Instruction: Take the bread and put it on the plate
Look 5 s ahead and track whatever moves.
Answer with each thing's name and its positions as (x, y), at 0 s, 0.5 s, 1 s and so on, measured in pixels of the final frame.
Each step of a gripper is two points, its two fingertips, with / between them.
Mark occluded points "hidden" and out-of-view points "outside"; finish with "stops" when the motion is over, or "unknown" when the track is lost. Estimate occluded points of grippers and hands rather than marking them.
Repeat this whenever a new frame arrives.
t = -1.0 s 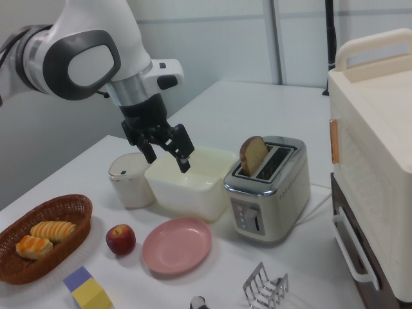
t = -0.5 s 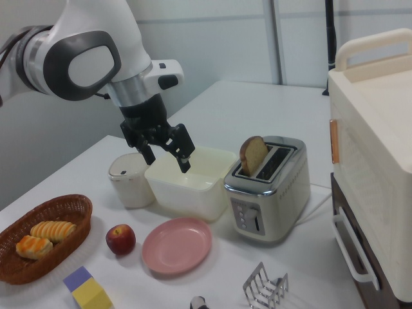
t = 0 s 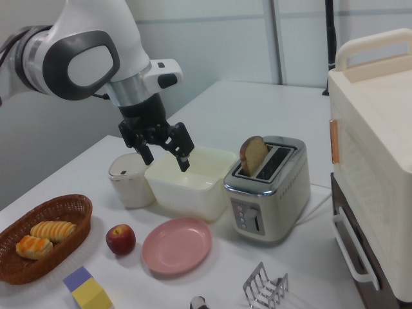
slice of bread: (255, 164) (255, 164) (255, 164) (255, 164) (255, 164) (256, 164) (256, 164) (257, 164) (256, 153) (254, 141) (237, 131)
gripper: (186, 169)/(153, 163) (218, 147)/(187, 144) (237, 152)/(207, 152) (250, 149)/(221, 152) (260, 152)/(231, 156) (259, 154)/(231, 158) (258, 155)/(232, 160) (258, 156)/(244, 158) (253, 157)/(250, 158) (251, 137)/(249, 138) (225, 118)/(223, 119)

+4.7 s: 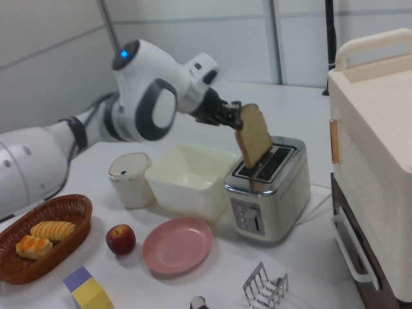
slice of bread: (254, 135) (223, 126) (201, 139) (193, 167) (185, 195) (178, 224) (178, 226) (176, 232) (175, 241) (174, 247) (174, 247)
gripper: (241, 125)/(238, 126) (212, 115)/(209, 116) (190, 124)/(187, 124) (172, 154)/(169, 154) (164, 182)/(161, 182) (171, 207)/(168, 207) (173, 208)/(171, 208) (175, 210)/(172, 210) (185, 206)/(160, 210) (186, 202)/(158, 207) (193, 173)/(167, 175)

